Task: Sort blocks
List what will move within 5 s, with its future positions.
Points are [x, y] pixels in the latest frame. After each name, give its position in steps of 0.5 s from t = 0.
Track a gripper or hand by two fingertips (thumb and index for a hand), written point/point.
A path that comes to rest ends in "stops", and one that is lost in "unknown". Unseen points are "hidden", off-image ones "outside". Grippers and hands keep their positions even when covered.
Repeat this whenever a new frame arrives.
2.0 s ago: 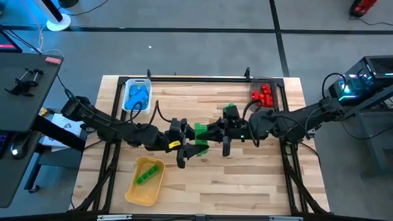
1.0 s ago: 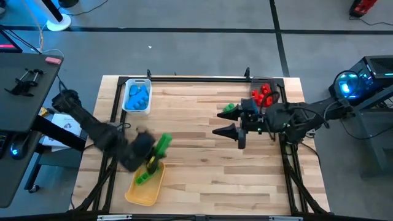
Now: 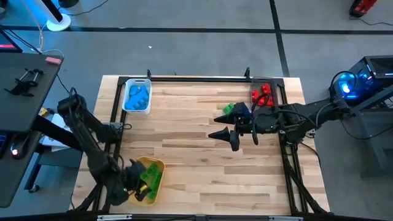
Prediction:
small green block: [228, 108] [228, 108] [228, 108] [228, 108] [228, 108] [223, 104] [216, 99] [197, 117] [174, 141] [156, 162] [148, 169]
robot's left gripper: [146, 186]/[151, 192] [155, 136]/[159, 142] [176, 109]/[179, 117] [174, 82]/[178, 88] [177, 82]/[179, 86] [174, 89]/[175, 94] [182, 102]/[180, 107] [186, 115]/[183, 119] [157, 93]/[154, 99] [162, 102]/[160, 108] [164, 105]/[161, 110]
robot's right gripper: [211, 131]/[214, 121] [217, 127]/[225, 123] [225, 105]/[234, 106] [228, 102]/[236, 103] [225, 108]/[234, 111] [228, 111]/[230, 111] [218, 101]/[218, 101] [204, 116]/[204, 116] [171, 151]/[171, 151] [158, 163]/[158, 163] [149, 173]/[150, 173]

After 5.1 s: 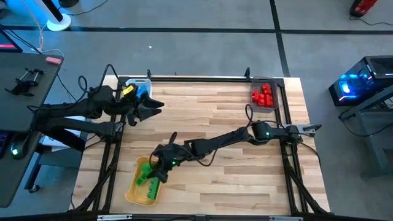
small green block: [146, 169] [143, 193] stops
robot's left gripper: [164, 105]/[161, 110] [164, 103]/[162, 109] [154, 106]/[151, 114] [148, 115]/[147, 118] [149, 120]/[149, 120] [153, 123]/[152, 123] [153, 123]/[153, 123] [153, 123]/[153, 123] [153, 123]/[153, 123] [151, 123]/[151, 124] [154, 126]/[154, 126]
robot's right gripper: [150, 173]/[151, 172] [151, 179]/[152, 171] [191, 160]/[192, 155] [212, 140]/[212, 140] [224, 133]/[224, 133] [245, 139]/[245, 139] [245, 133]/[245, 133] [245, 132]/[245, 132] [241, 135]/[241, 135] [243, 135]/[243, 135] [248, 129]/[248, 129]

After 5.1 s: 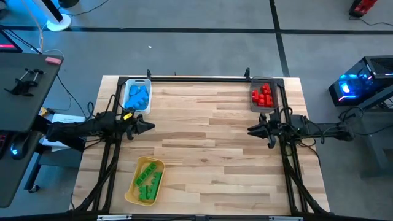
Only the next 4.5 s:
human hand: outside outside outside outside outside outside [7, 149]/[20, 143] [7, 146]/[18, 136] stops

